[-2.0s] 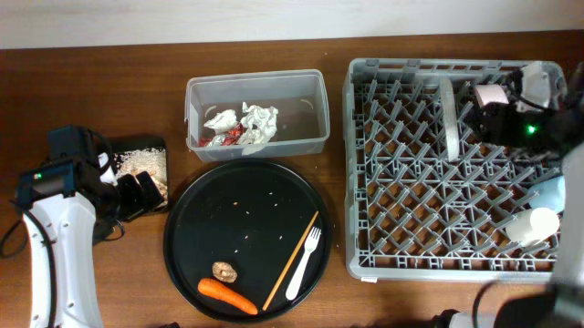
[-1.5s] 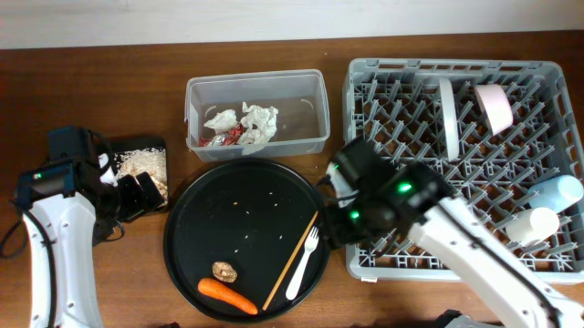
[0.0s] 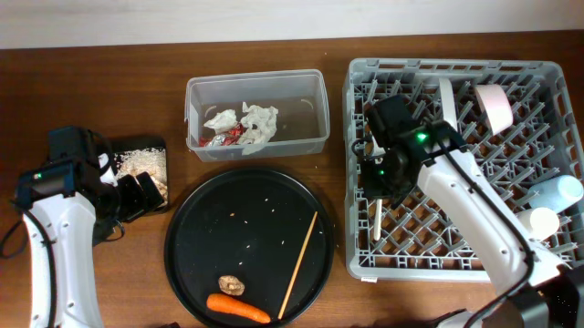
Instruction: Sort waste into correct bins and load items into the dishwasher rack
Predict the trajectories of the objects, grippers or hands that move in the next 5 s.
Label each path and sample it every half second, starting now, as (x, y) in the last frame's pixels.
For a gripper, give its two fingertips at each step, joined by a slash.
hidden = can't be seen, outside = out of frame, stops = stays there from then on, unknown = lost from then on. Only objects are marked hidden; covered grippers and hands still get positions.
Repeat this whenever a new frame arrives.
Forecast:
white plastic fork: (379, 204) (369, 205) (360, 206) stops
wooden chopstick: (297, 265) (297, 265) (297, 265) (289, 255) (318, 223) (374, 198) (372, 199) stops
orange carrot: (238, 308) (238, 308) (238, 308) (237, 308) (235, 309) (235, 309) (235, 309) (235, 309) (237, 297) (224, 260) (144, 224)
round black tray: (249, 248) (249, 248) (249, 248) (245, 248) (238, 249) (238, 249) (238, 249) (238, 249) (235, 240) (252, 214) (252, 214)
clear plastic bin: (257, 115) (257, 115) (257, 115) (257, 115) (257, 115) (257, 115) (257, 115) (257, 115) (257, 115) (260, 94) (260, 94)
robot's left gripper: (115, 230)/(159, 202) (115, 230)/(159, 202) (115, 230)/(159, 202) (115, 230)/(159, 202) (115, 230)/(159, 202) (115, 230)/(159, 203) (118, 230)/(161, 202) (224, 297)/(265, 271) (234, 314)/(264, 278) (218, 269)/(227, 262) (150, 200)/(157, 193)
robot's right gripper: (379, 188)/(380, 188) (352, 176)/(377, 172) (284, 262)/(308, 261) (288, 256)/(289, 256) (334, 191)/(334, 191) (364, 185)/(378, 185) (318, 211)/(335, 201) (379, 181)/(404, 180) stops

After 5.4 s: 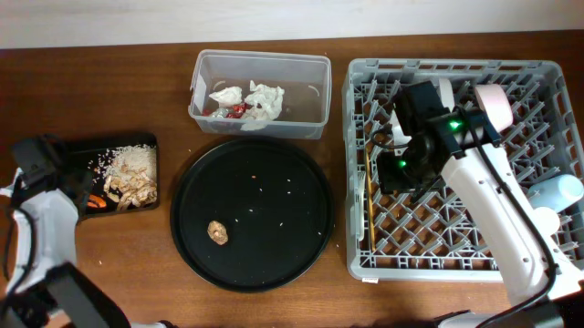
orange carrot: (80, 195) (101, 191) stops
brown walnut-like food scrap: (217, 232) (217, 232) (217, 232) hidden hidden hidden hidden (88, 204) stops
robot's left gripper: (73, 202)/(76, 194) (77, 210)/(87, 184) (192, 203)/(233, 185) (208, 247)/(244, 232) (207, 220)/(211, 219) (95, 191)/(97, 189) (155, 169)/(185, 152) (195, 212)/(240, 214) (151, 234)/(205, 236) stops
robot's right gripper: (382, 185)/(407, 183) (382, 185)/(407, 183) (383, 185)/(407, 184) (383, 186)/(407, 185) (384, 188)/(408, 187) (384, 189)/(408, 187) (371, 182)/(396, 182) (416, 188)/(451, 196) (433, 211)/(487, 212) (422, 209)/(475, 201) (404, 200)/(451, 196)

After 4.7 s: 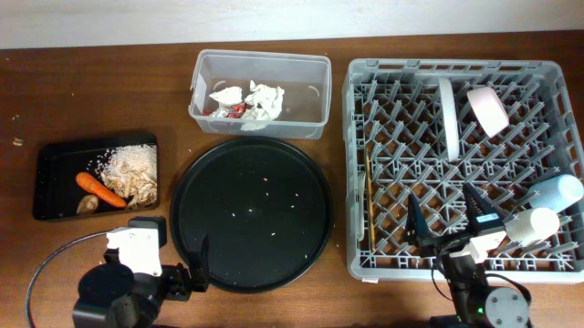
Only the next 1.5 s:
robot's left gripper: (151, 234)/(205, 236) (151, 234)/(205, 236) (147, 237)/(201, 238) (151, 209)/(200, 205)
robot's right gripper: (413, 195)/(464, 185) (405, 200)/(451, 196) stops

